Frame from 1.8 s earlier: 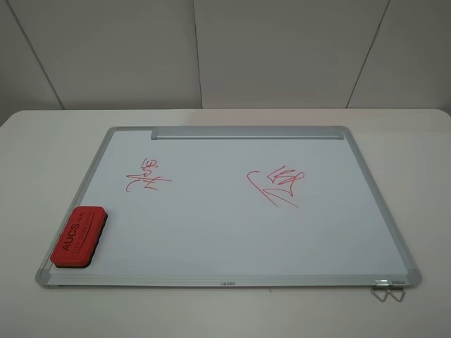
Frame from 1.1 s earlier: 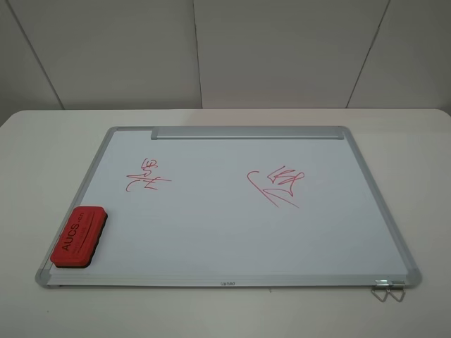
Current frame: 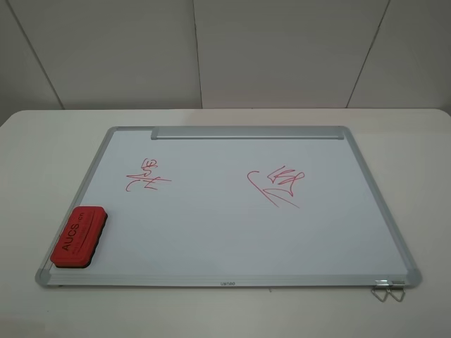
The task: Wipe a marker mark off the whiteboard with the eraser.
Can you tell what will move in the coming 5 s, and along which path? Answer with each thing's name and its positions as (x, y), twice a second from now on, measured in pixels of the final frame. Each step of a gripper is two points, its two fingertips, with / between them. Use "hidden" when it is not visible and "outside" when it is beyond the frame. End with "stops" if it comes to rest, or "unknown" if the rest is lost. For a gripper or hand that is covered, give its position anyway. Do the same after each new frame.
red whiteboard eraser: (79, 237) (79, 237) (79, 237) (79, 237) (79, 237) (79, 237) (79, 237) (79, 237) (79, 237) (78, 237) (87, 208)
black robot gripper: outside outside outside (48, 231)/(100, 232) (48, 224)/(101, 223) (49, 217)/(101, 216) (51, 217)/(102, 217) (54, 224)/(105, 224) (57, 232)/(105, 231) (60, 235)/(102, 234) (71, 204)/(109, 205)

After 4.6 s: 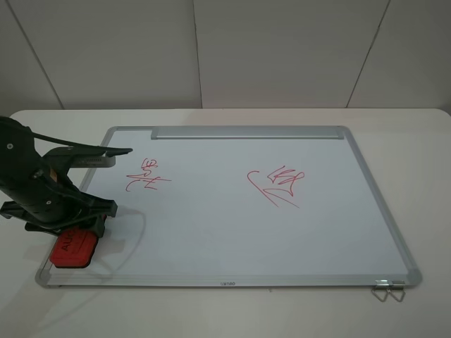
red whiteboard eraser: (78, 237) (89, 204) (99, 170) (109, 151) (118, 159) (126, 167) (141, 170) (167, 178) (177, 183) (130, 180) (136, 189)
black robot gripper: (61, 234)/(101, 234) (72, 200)/(111, 201) (83, 166)/(120, 168) (94, 146)/(128, 150) (104, 154)/(135, 160) (114, 162)/(143, 169) (129, 165)/(157, 173) (156, 172)/(183, 183) (166, 177)/(192, 189) (119, 174)/(146, 184) (125, 182)/(152, 194)

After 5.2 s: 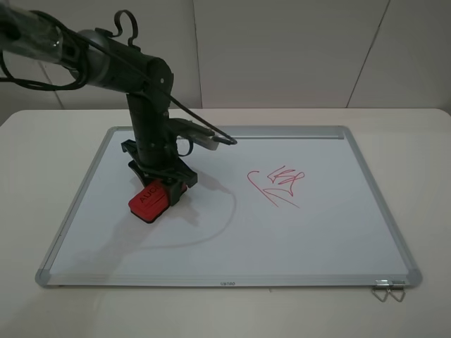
red whiteboard eraser: (158, 197) (179, 206) (137, 191) (117, 174) (107, 156) (95, 169) (87, 210) (80, 233) (80, 234) (82, 236) (83, 237)
black robot gripper: (147, 189)/(174, 204) (168, 197)/(195, 213) (125, 184)/(153, 195) (104, 169)/(135, 176) (92, 154)/(128, 157) (78, 167)/(117, 169) (70, 209)/(109, 210) (62, 231)/(103, 232) (62, 231)/(104, 231) (64, 230)/(108, 229) (64, 230)/(109, 228)

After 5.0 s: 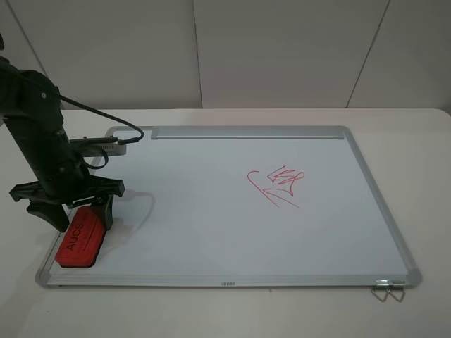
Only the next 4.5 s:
black robot gripper: (64, 230)/(109, 228) (51, 196)/(101, 195) (30, 139)/(84, 138) (1, 123)/(20, 120) outside outside outside outside outside outside

